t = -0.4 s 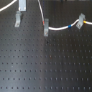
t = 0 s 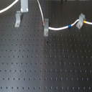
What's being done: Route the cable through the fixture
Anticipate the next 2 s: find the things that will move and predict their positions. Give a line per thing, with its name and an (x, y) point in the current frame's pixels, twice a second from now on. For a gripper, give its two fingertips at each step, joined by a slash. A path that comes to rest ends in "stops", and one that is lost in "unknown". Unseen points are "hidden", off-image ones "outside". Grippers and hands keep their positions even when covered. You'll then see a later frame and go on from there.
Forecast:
white cable with colored bands: (43, 22) (44, 23) (44, 24) (45, 25) (45, 25)
robot gripper: outside (24, 9)/(24, 6) (20, 10)/(20, 7) (15, 11)/(15, 8) (12, 11)/(12, 9)

